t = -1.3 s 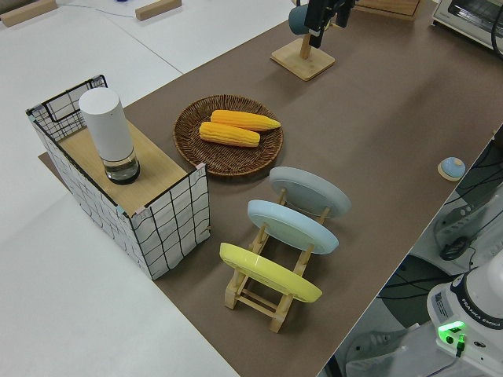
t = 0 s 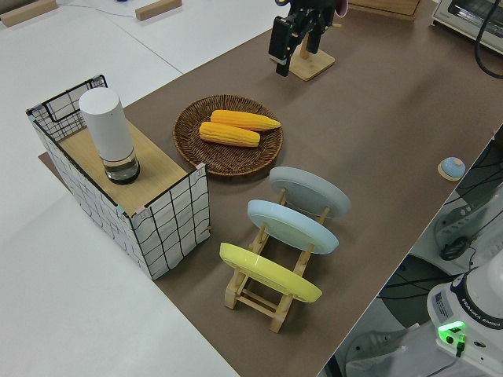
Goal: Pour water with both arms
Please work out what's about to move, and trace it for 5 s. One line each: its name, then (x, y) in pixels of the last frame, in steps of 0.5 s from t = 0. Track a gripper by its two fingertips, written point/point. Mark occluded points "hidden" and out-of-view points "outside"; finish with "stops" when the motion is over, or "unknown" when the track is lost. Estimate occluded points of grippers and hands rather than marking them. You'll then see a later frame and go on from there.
clear water bottle with white sleeve: (110, 135) (110, 135) (110, 135) (110, 135) (110, 135) (110, 135) (110, 135) (110, 135) (108, 129) (106, 123) (111, 107)
robot's left gripper: (313, 50)/(286, 70) (268, 88)/(232, 110) (239, 103)/(198, 126) (186, 108)/(139, 136) (153, 118)/(108, 151) (135, 120)/(92, 150) (131, 124)/(89, 151) (131, 131)/(91, 158) (123, 134)/(95, 153) (123, 132)/(96, 151) (119, 106)/(92, 126)
robot's right gripper: outside outside outside outside/(371, 5) outside/(354, 7) outside/(345, 4) outside/(341, 4) outside stops

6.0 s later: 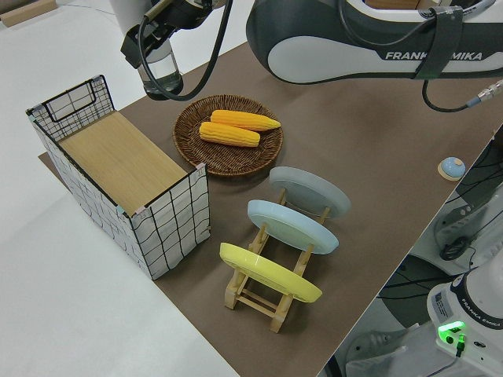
clear water bottle with white sleeve: (146, 43) (148, 44) (149, 46) (188, 42) (227, 38) (264, 40) (297, 56) (330, 71) (344, 81) (349, 87) (359, 90)
pink mug: hidden hidden hidden hidden hidden hidden hidden (374, 80) (363, 90) (347, 105) (342, 110)
robot's left gripper: (158, 38)/(133, 59) (158, 39)/(133, 61) (170, 41)/(145, 62) (206, 36)/(185, 53) (251, 32)/(234, 50) (300, 41)/(286, 59) (337, 63)/(323, 77) (346, 85)/(332, 98) (349, 92)/(335, 105) (354, 95)/(340, 106) (358, 97)/(344, 108)
robot's right gripper: outside outside outside outside outside (410, 13)/(409, 13) (403, 54)/(402, 54) (383, 84)/(382, 83) (366, 104)/(364, 103) (364, 108)/(356, 105) (378, 82)/(351, 73)

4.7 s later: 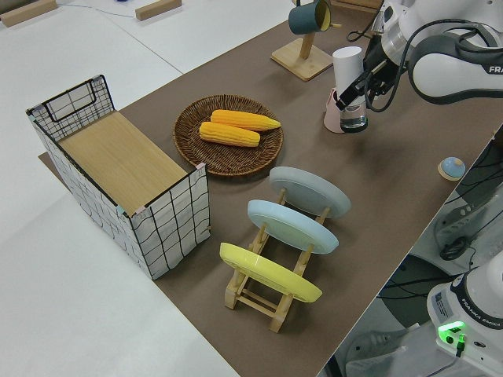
clear water bottle with white sleeve: (351, 90) (363, 91) (375, 92) (375, 100) (375, 108) (375, 115) (374, 115) (371, 110) stops
robot's left gripper: (355, 95)/(340, 107) (363, 97)/(348, 108) (378, 99)/(363, 107) (386, 112)/(370, 120) (382, 120)/(367, 128) (382, 121)/(367, 129) (381, 120)/(366, 127) (378, 118)/(363, 124) (381, 119)/(365, 125) stops
robot's right gripper: (366, 104)/(352, 100) (392, 64)/(364, 55) (432, 10)/(408, 6) outside outside outside outside stops

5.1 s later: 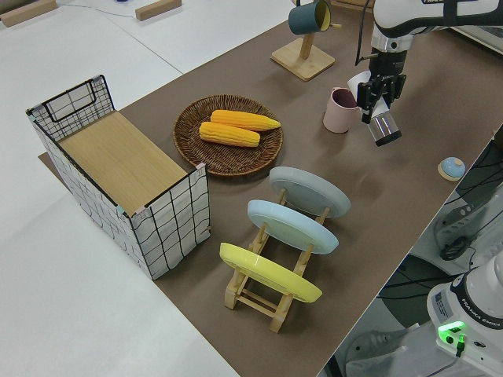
clear water bottle with white sleeve: (374, 108) (375, 104) (376, 103) (376, 103) (373, 103) (370, 103) (366, 103) (334, 92) (295, 74) (246, 45) (203, 35)
robot's left gripper: (382, 116)/(366, 122) (383, 112)/(367, 117) (384, 113)/(368, 118) (383, 111)/(367, 117) (380, 108)/(365, 115) (380, 113)/(365, 122) (372, 108)/(359, 119) (330, 97)/(319, 110) (293, 60)/(283, 76) (248, 36)/(237, 53) (198, 34)/(184, 51)

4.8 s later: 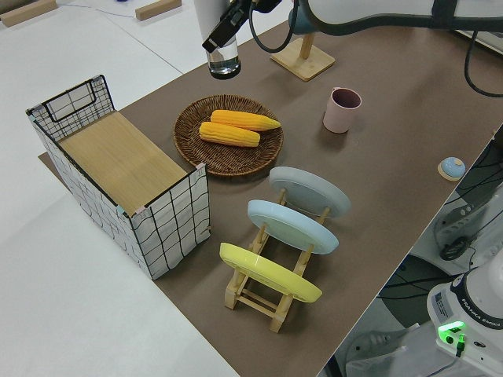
clear water bottle with white sleeve: (216, 27) (185, 46) (153, 64) (123, 83) (117, 104) (112, 121) (109, 124) (106, 128) stops
robot's left gripper: (218, 29)/(206, 46) (178, 44)/(161, 61) (150, 57)/(127, 75) (133, 88)/(105, 107) (129, 117)/(101, 138) (123, 122)/(96, 142) (114, 129)/(88, 148) (115, 126)/(88, 146) (123, 123)/(84, 152) (122, 131)/(85, 162) (135, 123)/(98, 154)

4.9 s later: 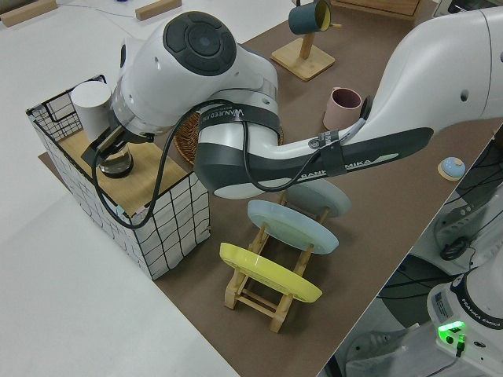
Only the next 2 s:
robot's left gripper: (130, 126)/(94, 157) (153, 122)/(114, 152) (199, 100)/(163, 129) (256, 56)/(226, 81) (309, 31)/(281, 49)

